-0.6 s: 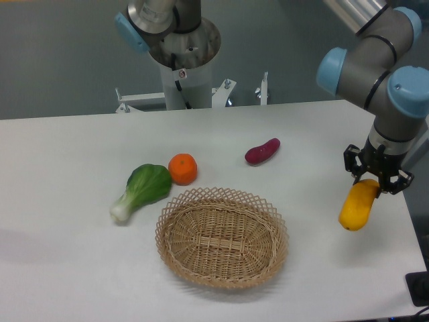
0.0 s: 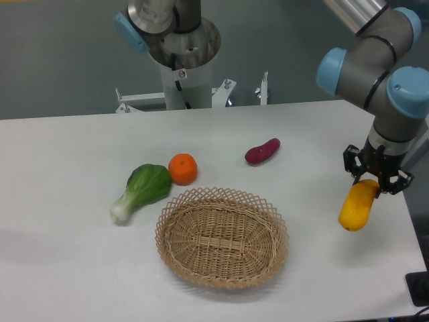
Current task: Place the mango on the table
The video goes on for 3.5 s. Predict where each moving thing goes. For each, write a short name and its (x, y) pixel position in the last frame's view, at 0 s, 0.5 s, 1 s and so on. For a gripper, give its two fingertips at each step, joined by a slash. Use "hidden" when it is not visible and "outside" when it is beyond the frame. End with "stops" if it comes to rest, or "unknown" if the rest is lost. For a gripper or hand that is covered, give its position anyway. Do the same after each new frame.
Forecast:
yellow mango: (358, 205) (350, 205) (339, 202) (322, 193) (309, 186) (307, 185) stops
black robot gripper: (356, 184)/(378, 194) (347, 184)/(370, 194) (336, 181)/(358, 191) (323, 174)/(342, 184) (313, 168)/(331, 179) (315, 164)/(339, 180) (317, 160)/(346, 181) (318, 158)/(351, 181)

